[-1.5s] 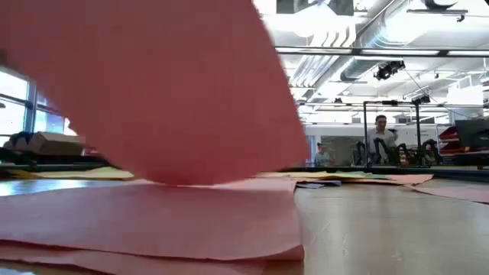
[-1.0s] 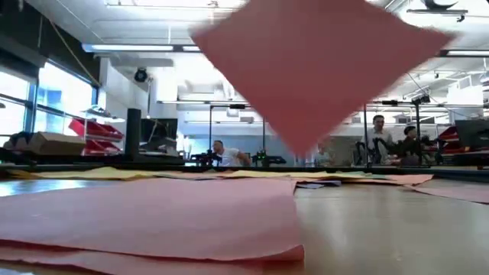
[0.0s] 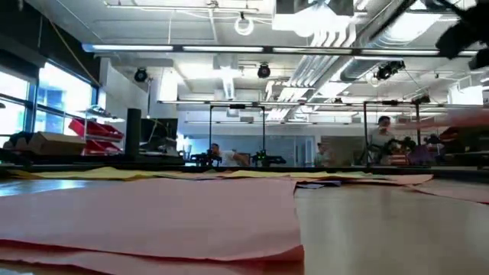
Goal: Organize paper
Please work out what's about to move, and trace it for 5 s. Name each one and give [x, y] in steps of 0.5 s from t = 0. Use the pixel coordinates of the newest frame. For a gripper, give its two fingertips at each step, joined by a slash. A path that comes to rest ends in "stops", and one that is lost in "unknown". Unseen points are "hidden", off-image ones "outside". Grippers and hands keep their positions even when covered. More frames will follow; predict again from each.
pink paper sheet: [466, 119] [465, 146] [463, 173] [459, 188] [451, 185] [449, 190] [454, 192] stops
pink paper sheet: [157, 215] [157, 215] [157, 215] [157, 215] [157, 215] [157, 215] [151, 218] [141, 222] stops
pink paper sheet: [153, 228] [153, 228] [153, 228] [153, 228] [153, 228] [153, 228] [149, 229] [144, 231] stops
left gripper: outside outside outside [256, 78]/[269, 68] [274, 104]/[287, 94] [269, 106]/[281, 100] [259, 111]/[270, 107] [251, 106]/[262, 102] [249, 87]/[260, 82] [246, 82]/[256, 77] [236, 82]/[245, 78]
right gripper: [445, 58]/[472, 69] outside outside outside [480, 157]/[487, 154] [483, 170]/[487, 167] outside outside [348, 150]/[358, 149] [372, 168]/[391, 170] [394, 187]/[423, 192]

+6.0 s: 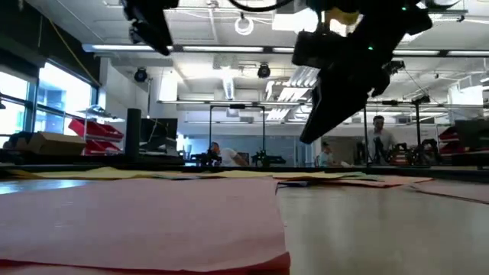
pink paper sheet: [141, 222] [141, 222] [148, 222] [154, 223] [173, 220] [165, 193] [134, 139] [125, 103] [127, 99] [128, 105] [130, 111]
pink paper sheet: [144, 231] [144, 231] [147, 231] [151, 231] [161, 230] [167, 229] stops
left gripper: [166, 55]/[170, 50] [112, 82]/[117, 80] [88, 127]/[96, 124] [64, 173]/[76, 169] [60, 191]/[73, 187] [53, 189]/[68, 185] [47, 187]/[63, 183] outside outside outside [53, 95]/[88, 76]
right gripper: [301, 140]/[308, 144] [265, 165]/[283, 170] [254, 170]/[283, 188] [243, 176]/[282, 205] [272, 169]/[323, 198] [268, 153]/[315, 181] [220, 99]/[259, 129] [200, 78]/[208, 101] [196, 91]/[188, 106] [190, 99]/[185, 110] [184, 108]/[182, 115]

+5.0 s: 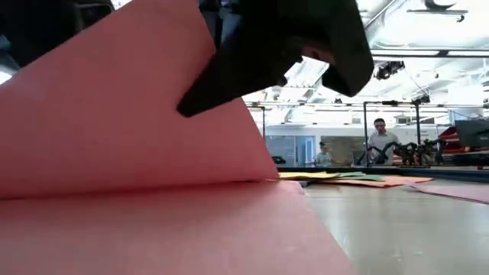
pink paper sheet: [130, 111] [128, 111] [126, 111] [122, 99] [164, 65] [187, 34] [210, 4] [149, 4] [269, 55] [388, 107] [462, 152]
left gripper: [53, 95]/[88, 76] [74, 91]/[99, 78] [96, 86]/[111, 80] [112, 120]/[118, 115] [136, 2]/[142, 0] outside outside outside outside outside [142, 15]/[147, 9]
right gripper: [184, 108]/[182, 115] [180, 111]/[180, 117] [176, 114]/[177, 119] [165, 82]/[168, 89] outside outside outside outside outside outside outside

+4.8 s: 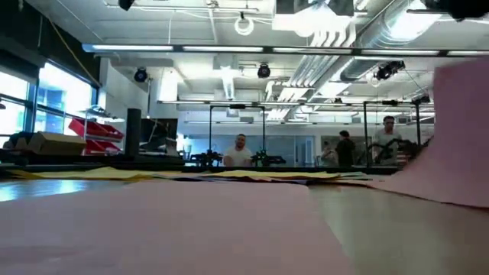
pink paper sheet: [460, 137] [465, 173] [468, 187] stops
left gripper: [125, 10]/[130, 6] [167, 23]/[173, 13] [180, 28]/[185, 18] [183, 24]/[188, 14] [187, 17]/[192, 5] [188, 16]/[193, 4] [188, 13]/[187, 2] outside [170, 2]/[173, 0] [167, 5]/[170, 2] [157, 18]/[161, 15]
right gripper: outside outside outside outside outside outside outside [399, 112]/[425, 122] [351, 183]/[361, 183] [384, 192]/[396, 194] [346, 145]/[355, 148]

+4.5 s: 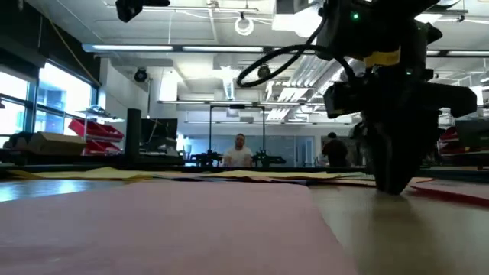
pink paper sheet: [170, 228] [170, 228] [170, 228] [170, 228] [170, 228] [170, 228] [179, 228] [202, 229] [225, 231] stops
left gripper: [167, 5]/[170, 2] [157, 18]/[161, 15] [119, 33]/[123, 29] [73, 88]/[80, 85] [39, 137]/[52, 134] [21, 175]/[49, 169] [12, 198]/[49, 191] [16, 198]/[53, 191] [20, 198]/[57, 192] [16, 199]/[54, 193] [27, 201]/[65, 195]
right gripper: [384, 192]/[396, 194] [346, 145]/[355, 148] [322, 144]/[330, 151] [332, 156]/[353, 164] [331, 168]/[362, 178] [317, 178]/[348, 194] [323, 179]/[364, 197] [359, 165]/[426, 181] [395, 150]/[487, 164] outside outside

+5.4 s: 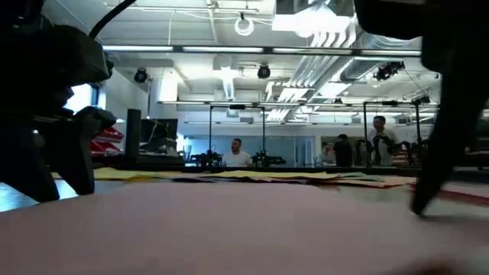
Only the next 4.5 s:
pink paper sheet: [225, 229] [168, 131] [159, 99] [189, 131] [201, 118] [237, 85] [276, 105] [230, 167] [183, 229] [183, 229]
left gripper: [52, 203]/[87, 196] [52, 203]/[87, 196] [49, 203]/[85, 196] [47, 203]/[83, 196] outside outside [110, 32]/[116, 29] [88, 77]/[94, 74] [66, 123]/[73, 120] [12, 198]/[24, 195]
right gripper: [417, 214]/[487, 256] [302, 67]/[321, 95] [253, 65]/[249, 82] [253, 127]/[253, 139] [266, 94]/[270, 103] [278, 44]/[282, 50] outside outside [400, 160]/[423, 160] [282, 169]/[316, 200]

